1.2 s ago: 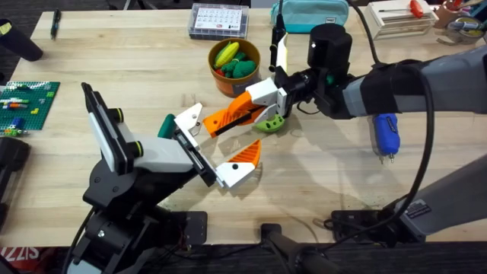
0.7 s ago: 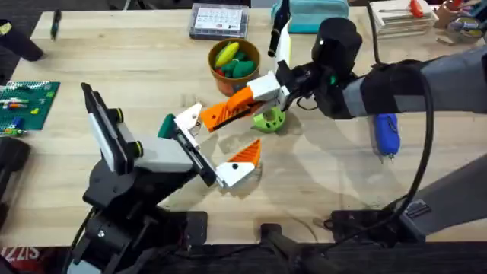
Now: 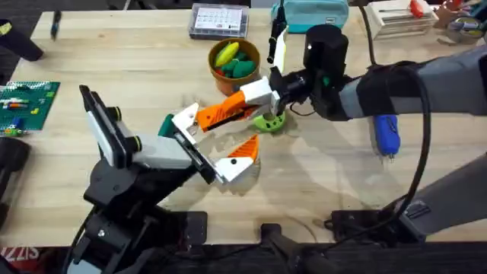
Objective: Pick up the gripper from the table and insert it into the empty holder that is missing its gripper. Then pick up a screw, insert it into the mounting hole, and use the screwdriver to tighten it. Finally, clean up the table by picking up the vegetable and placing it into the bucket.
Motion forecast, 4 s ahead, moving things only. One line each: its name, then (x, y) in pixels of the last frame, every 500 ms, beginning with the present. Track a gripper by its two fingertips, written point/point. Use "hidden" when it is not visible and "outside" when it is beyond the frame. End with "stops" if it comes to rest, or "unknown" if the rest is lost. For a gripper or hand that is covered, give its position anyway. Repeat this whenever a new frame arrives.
orange gripper finger: (217, 116) (212, 115) (209, 114) (206, 112) (210, 114) (215, 117) (215, 117) (216, 118) (222, 125)
left gripper: (198, 104)/(257, 135) (197, 103)/(257, 134) (225, 103)/(255, 131) (228, 100)/(252, 127) (232, 103)/(255, 133) (237, 108)/(260, 142) (237, 108)/(260, 142) (240, 110)/(261, 145) (245, 118)/(267, 158)
right gripper: (218, 114)/(221, 121) (209, 111)/(214, 118) (202, 110)/(207, 118) (198, 109)/(203, 116) (201, 111)/(205, 118) (205, 115)/(209, 122) (205, 115)/(209, 122) (205, 115)/(211, 123) (203, 115)/(215, 130)

